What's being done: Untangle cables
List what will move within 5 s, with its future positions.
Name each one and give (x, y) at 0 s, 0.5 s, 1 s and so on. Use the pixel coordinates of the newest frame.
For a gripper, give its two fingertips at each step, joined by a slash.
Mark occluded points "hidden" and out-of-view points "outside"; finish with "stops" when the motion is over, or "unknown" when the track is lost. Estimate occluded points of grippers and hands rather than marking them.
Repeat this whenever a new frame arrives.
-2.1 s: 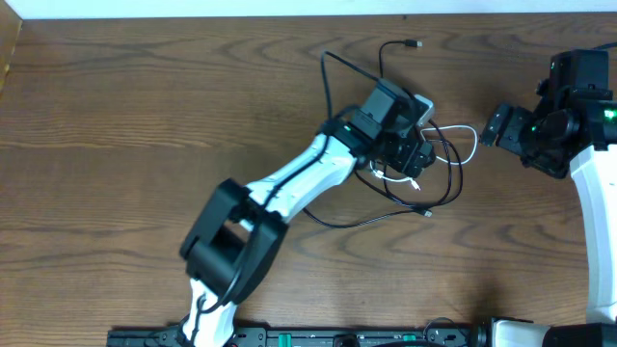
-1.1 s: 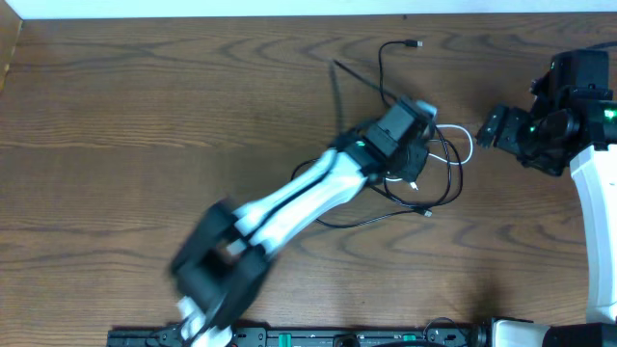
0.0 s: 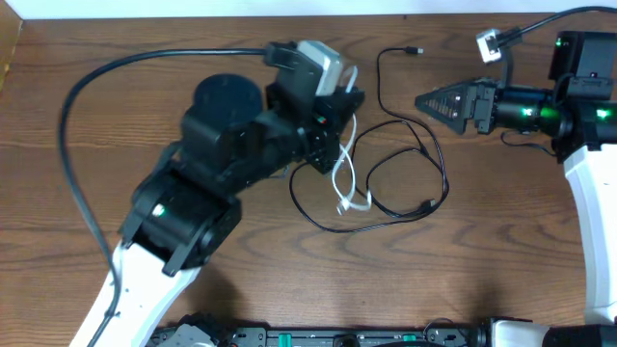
white cable: (350, 159) (353, 172) (355, 183) (370, 160) (409, 103) (529, 89) (580, 79) (586, 77) (587, 89) (588, 101) (588, 103)
robot's left gripper: (360, 95)/(362, 96) (369, 111)/(370, 113) (369, 136)/(370, 137) (365, 127)/(371, 139) (339, 114)/(369, 137) (328, 109)/(364, 130) (328, 108)/(363, 129) (327, 112)/(363, 132) (327, 113)/(363, 132) (323, 126)/(360, 133) (298, 128)/(340, 135)
robot's right gripper: (416, 102)/(432, 95) (394, 118)/(404, 96) (365, 137)/(365, 96) (362, 89)/(362, 89) (418, 30)/(418, 30) (567, 7)/(567, 7) outside outside (600, 76)/outside (480, 92)/(506, 101) (422, 136)/(434, 135)

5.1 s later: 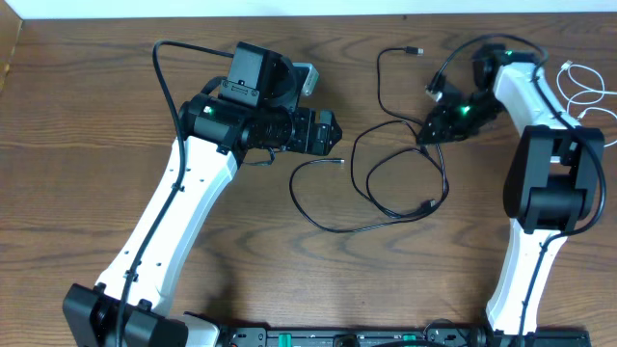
long black cable: (378, 160) (378, 152) (388, 112) (427, 119) (467, 127) (510, 138) (562, 160) (552, 176) (526, 172) (523, 167) (523, 167)
robot's right gripper: (419, 141)/(427, 141) (420, 116)/(420, 116) (440, 45)/(440, 45) outside outside outside outside outside outside outside (481, 93)/(495, 99)

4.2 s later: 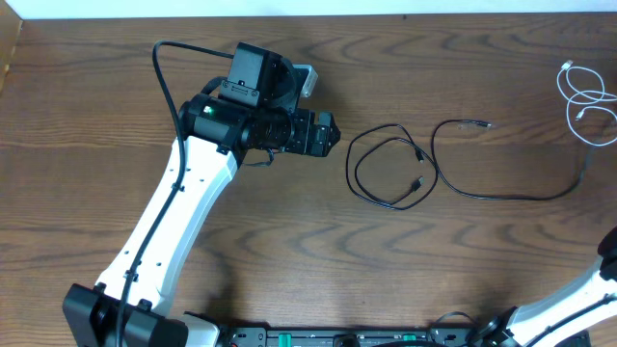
long black cable: (523, 167) (523, 167) (523, 167) (523, 167) (547, 155) (571, 144) (585, 143) (580, 160) (576, 176) (575, 182) (575, 182)
robot's left gripper: (295, 130)/(338, 137) (295, 130)/(338, 137) (292, 129)/(335, 136) (291, 130)/(334, 137) (290, 132)/(333, 139) (289, 133)/(332, 140) (289, 133)/(332, 140) (289, 133)/(332, 140) (286, 130)/(330, 137) (245, 126)/(290, 124) (236, 125)/(280, 121)
robot's right gripper: outside (553, 60)/(583, 78) (455, 110)/(467, 113) (425, 132)/(434, 135) (433, 141)/(433, 141) (530, 58)/(530, 58) outside outside (543, 84)/(575, 109) (424, 139)/(455, 140) (371, 198)/(387, 179)

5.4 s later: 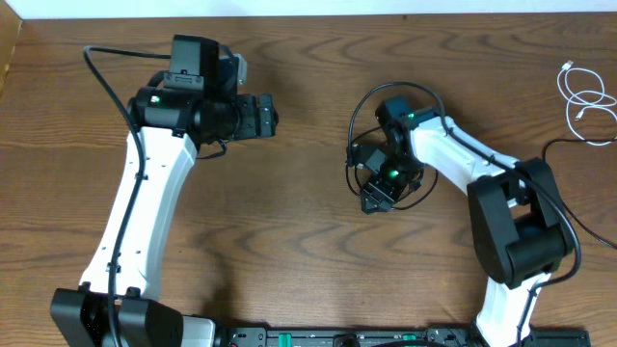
coiled black cable: (390, 169) (391, 168) (393, 166) (399, 152) (413, 97) (484, 86) (500, 81) stops
robot's right gripper: (365, 209)/(378, 191) (367, 205)/(378, 194) (375, 196)/(375, 196) (381, 178)/(381, 178) (461, 25)/(461, 25) outside outside (576, 49)/(600, 68) (484, 68)/(512, 67) (461, 97)/(484, 89) (458, 112)/(478, 104)

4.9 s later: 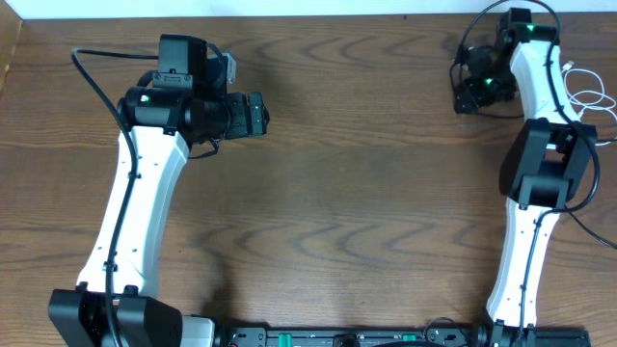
white cable: (588, 103) (588, 103) (589, 103) (597, 103) (602, 102) stops
coiled black cable: (499, 80) (504, 84) (514, 90) (544, 98) (556, 101) stops
robot's right gripper: (458, 111)/(478, 102) (458, 115)/(477, 109) (472, 111)/(472, 111) (538, 85)/(538, 85) outside outside (538, 68)/(585, 87) (551, 105)/outside (544, 229)/outside (499, 195)/(584, 167) (434, 200)/(491, 174)

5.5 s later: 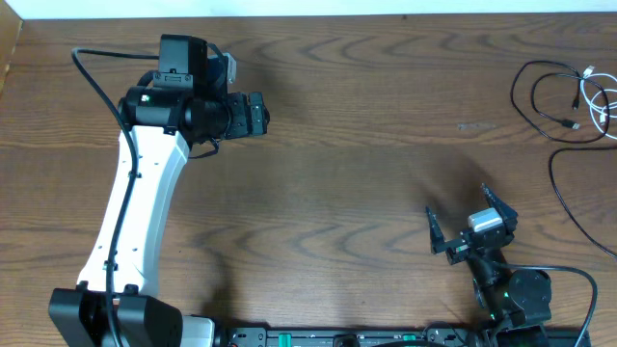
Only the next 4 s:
robot's left gripper: (222, 123)/(267, 117) (222, 123)/(267, 117) (215, 123)/(260, 117) (178, 106)/(232, 100) (168, 131)/(223, 128) (170, 183)/(221, 179) (179, 194)/(228, 192) stops

